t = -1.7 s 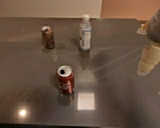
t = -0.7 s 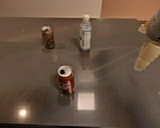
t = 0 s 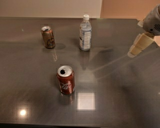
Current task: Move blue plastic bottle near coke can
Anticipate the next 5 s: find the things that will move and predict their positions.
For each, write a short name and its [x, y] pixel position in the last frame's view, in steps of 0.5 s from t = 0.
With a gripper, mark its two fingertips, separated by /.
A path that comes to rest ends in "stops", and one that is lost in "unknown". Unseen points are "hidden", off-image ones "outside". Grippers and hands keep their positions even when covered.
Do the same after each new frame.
robot gripper with tan fingers: [130, 55]/[140, 24] [125, 49]/[138, 21] [120, 43]/[137, 19] [115, 36]/[136, 16] [111, 30]/[134, 13] [107, 24]/[133, 10] [106, 20]/[133, 9] [106, 20]/[133, 9] [106, 22]/[133, 10] [106, 24]/[132, 11] [105, 24]/[132, 13]

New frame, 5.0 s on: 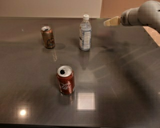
robot gripper with tan fingers: [105, 24]/[132, 13] [105, 25]/[131, 15] [104, 26]/[131, 16] [103, 26]/[129, 17] [101, 25]/[126, 16] [101, 24]/[126, 15] [100, 23]/[126, 15] [100, 21]/[125, 13] [100, 20]/[124, 13] [99, 19]/[123, 11] [99, 19]/[123, 11]

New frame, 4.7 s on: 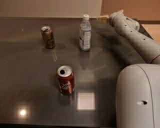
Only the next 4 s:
robot gripper with tan fingers: [98, 18]/[122, 10] [99, 19]/[123, 12] [100, 20]/[124, 13] [102, 21]/[126, 13] [105, 21]/[130, 13] [110, 19]/[139, 10] [114, 17]/[146, 8] [118, 16]/[154, 4] [122, 13]/[159, 0]

